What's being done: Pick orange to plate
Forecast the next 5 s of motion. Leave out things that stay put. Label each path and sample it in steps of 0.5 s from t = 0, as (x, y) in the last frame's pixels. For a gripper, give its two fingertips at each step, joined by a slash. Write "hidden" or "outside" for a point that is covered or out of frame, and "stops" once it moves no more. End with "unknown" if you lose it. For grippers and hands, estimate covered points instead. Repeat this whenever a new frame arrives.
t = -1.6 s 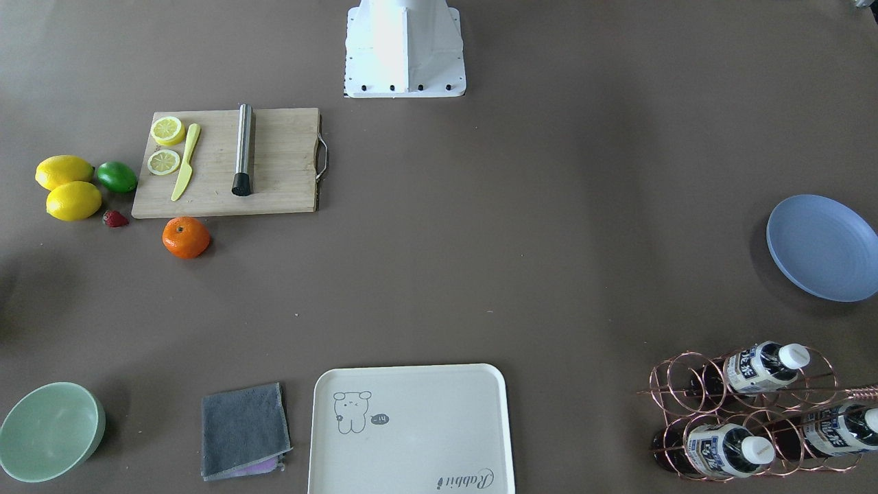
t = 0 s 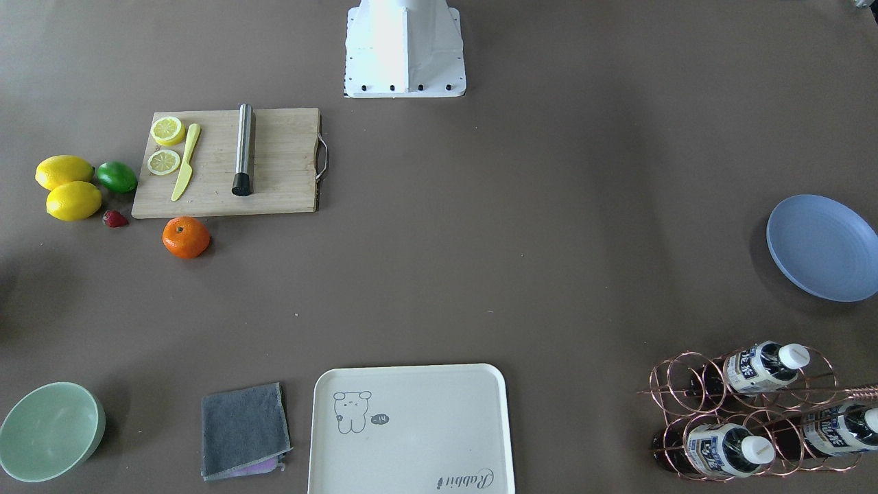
blue plate: (826, 247) (826, 247) (826, 247) (823, 247) (793, 254) (685, 248) (508, 222) (449, 211) (425, 206) (413, 203) (413, 203)
robot's left gripper: outside outside outside/(864, 243) outside/(855, 243) (856, 252)/(854, 252) (765, 241)/(763, 241) (559, 205)/(558, 206) (471, 189)/(470, 189) (469, 191)/(465, 191) (483, 192)/(455, 193) (493, 193)/(454, 195)
robot's right gripper: outside outside outside outside outside outside (27, 197)/outside (105, 210)/(47, 229) (166, 214)/(113, 233) (193, 217)/(141, 233) (199, 242)/(152, 254)

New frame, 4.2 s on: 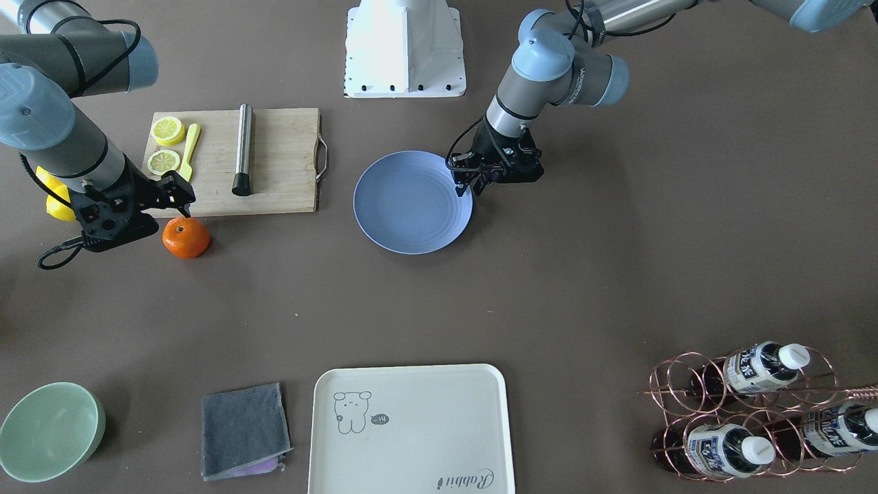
orange: (185, 237) (185, 237) (185, 237) (185, 237) (191, 236) (212, 231) (299, 214) (386, 197) (415, 192) stops
robot's left gripper: (475, 192)/(460, 193) (491, 191)/(453, 194) (494, 193)/(456, 196) (496, 193)/(458, 196) (495, 192)/(457, 195) (498, 192)/(460, 195) (540, 196)/(501, 198) (598, 210)/(558, 211) (614, 212)/(574, 212) stops
robot's right gripper: (187, 214)/(134, 232) (195, 232)/(145, 247) (203, 242)/(156, 254) (208, 236)/(162, 246) (209, 232)/(168, 242) (226, 229)/(188, 239) (336, 210)/(298, 216) (430, 188)/(393, 192) (436, 191)/(400, 194) (429, 196)/(394, 198) (425, 195)/(379, 198)

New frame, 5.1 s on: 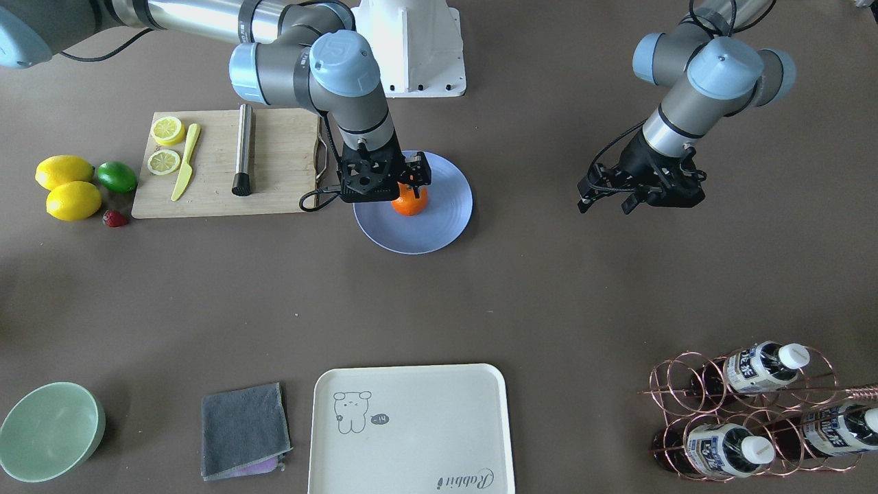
robot's left gripper: (623, 210)/(583, 209) (719, 213)/(677, 207) (846, 199)/(802, 191) outside/(865, 167) outside/(863, 156) outside/(864, 158) stops
robot's right gripper: (415, 196)/(368, 199) (237, 224)/(182, 233) (17, 225)/outside outside outside outside outside stops

